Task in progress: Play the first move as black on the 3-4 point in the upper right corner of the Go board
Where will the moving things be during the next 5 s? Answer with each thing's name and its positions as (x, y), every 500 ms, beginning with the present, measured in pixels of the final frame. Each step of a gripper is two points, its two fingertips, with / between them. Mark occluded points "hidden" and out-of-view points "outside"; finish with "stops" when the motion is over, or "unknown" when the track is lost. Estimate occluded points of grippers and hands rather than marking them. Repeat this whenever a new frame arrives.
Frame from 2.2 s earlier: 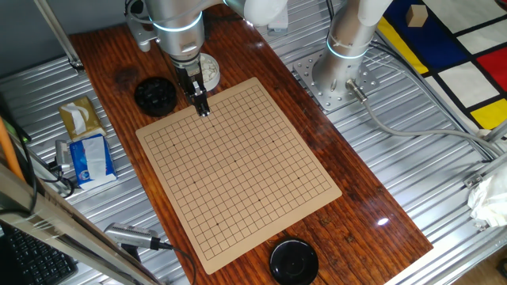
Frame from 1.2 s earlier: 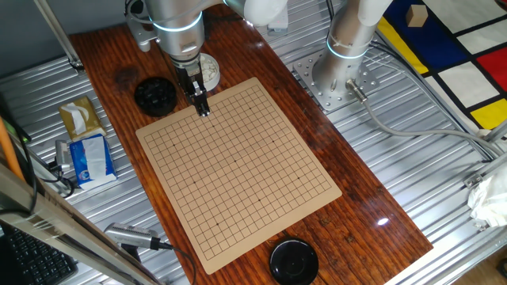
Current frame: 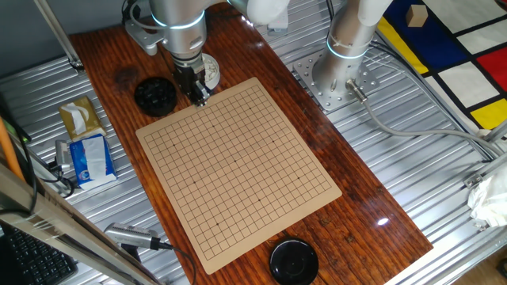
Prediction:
gripper: (197, 106)/(193, 102) (195, 104)/(195, 104) (196, 104)/(196, 104) (195, 104)/(195, 104) (195, 104)/(195, 104) (195, 103)/(195, 103) (190, 98)/(190, 98) (175, 88)/(175, 88) (163, 81)/(163, 81) stops

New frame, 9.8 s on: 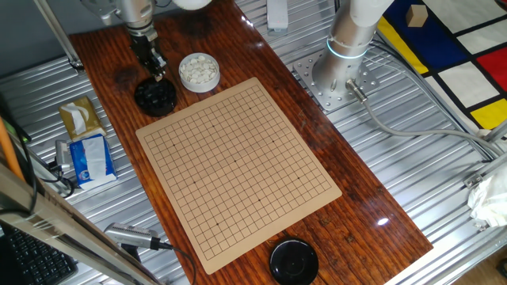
gripper: (156, 76)/(156, 76) (153, 81)/(149, 77) (153, 84)/(148, 80) (154, 87)/(150, 84) (155, 88)/(150, 86) (156, 91)/(151, 88) stops

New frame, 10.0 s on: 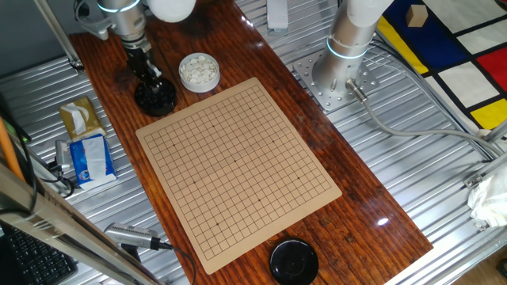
gripper: (155, 91)/(151, 89) (156, 91)/(151, 89) (157, 92)/(153, 90) (163, 94)/(155, 89) stops

